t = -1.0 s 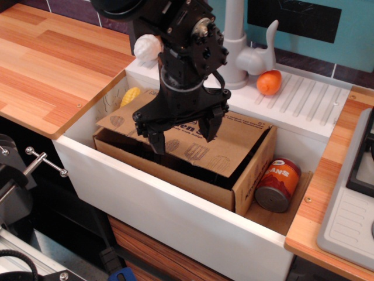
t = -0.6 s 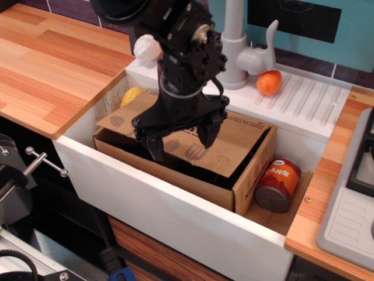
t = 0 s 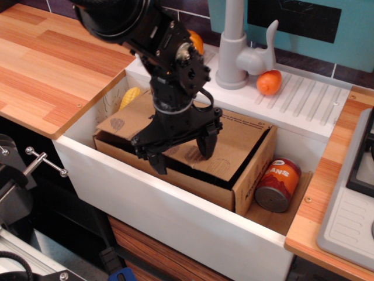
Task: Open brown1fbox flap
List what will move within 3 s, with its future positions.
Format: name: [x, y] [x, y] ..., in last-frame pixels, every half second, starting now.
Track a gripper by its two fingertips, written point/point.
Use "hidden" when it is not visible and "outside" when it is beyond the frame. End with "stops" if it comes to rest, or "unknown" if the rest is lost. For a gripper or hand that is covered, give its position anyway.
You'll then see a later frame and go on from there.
brown cardboard box flap: [186, 131] [186, 132] [186, 129] [187, 127] [187, 127] [196, 85] [202, 72]
black robot gripper: [162, 174]/[207, 157] [167, 173]/[210, 156] [166, 173]/[210, 152] [169, 168]/[213, 147] [169, 167]/[213, 147] [194, 97]/[235, 80] [202, 71]/[243, 53]

